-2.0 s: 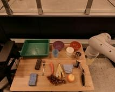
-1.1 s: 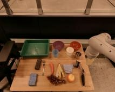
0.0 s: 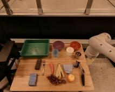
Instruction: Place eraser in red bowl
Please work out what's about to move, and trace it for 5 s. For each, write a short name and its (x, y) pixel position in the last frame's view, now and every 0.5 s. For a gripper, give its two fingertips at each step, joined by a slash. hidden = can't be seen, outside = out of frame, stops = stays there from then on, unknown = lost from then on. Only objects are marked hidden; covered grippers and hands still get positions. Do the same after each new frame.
robot's right gripper: (88, 65)/(85, 54) (85, 65)/(83, 55) (80, 66)/(81, 56) (77, 67)/(80, 58) (75, 68)/(78, 60) (71, 69)/(75, 61) (65, 69)/(71, 62) (59, 68)/(64, 62) (59, 68)/(64, 62) (53, 67)/(58, 60) (47, 67)/(52, 59)

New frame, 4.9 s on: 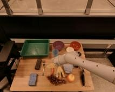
black eraser: (38, 64) (38, 64) (38, 64) (38, 64) (38, 64) (38, 64) (38, 65) (37, 65) (36, 65) (36, 66) (34, 68)
robot's right gripper: (48, 67)/(52, 59) (42, 67)/(47, 59) (37, 67)/(42, 59) (37, 67)/(42, 59) (38, 67)/(43, 60) (37, 67)/(42, 60) (36, 67)/(41, 61) (35, 68)/(40, 62) (34, 69)/(39, 62) (34, 68)/(37, 64) (35, 67)/(36, 67)

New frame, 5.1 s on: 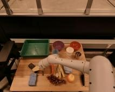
robot's right gripper: (35, 67)/(36, 67) (35, 68)/(36, 67) (35, 68)/(36, 67) (35, 68)/(36, 67) (33, 70)/(37, 65) (35, 68)/(36, 67) (35, 68)/(36, 67) (35, 68)/(36, 67) (33, 70)/(37, 65) (33, 71)/(38, 64) (33, 70)/(37, 65)

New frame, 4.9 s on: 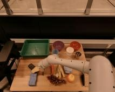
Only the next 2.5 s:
black eraser: (33, 68) (33, 67) (32, 65) (33, 62) (36, 64) (41, 62)
robot's right gripper: (33, 71)/(37, 65) (35, 68)/(36, 67) (33, 64)/(34, 64) (34, 61)/(35, 61) (38, 63)/(38, 63) (42, 63)/(42, 62)

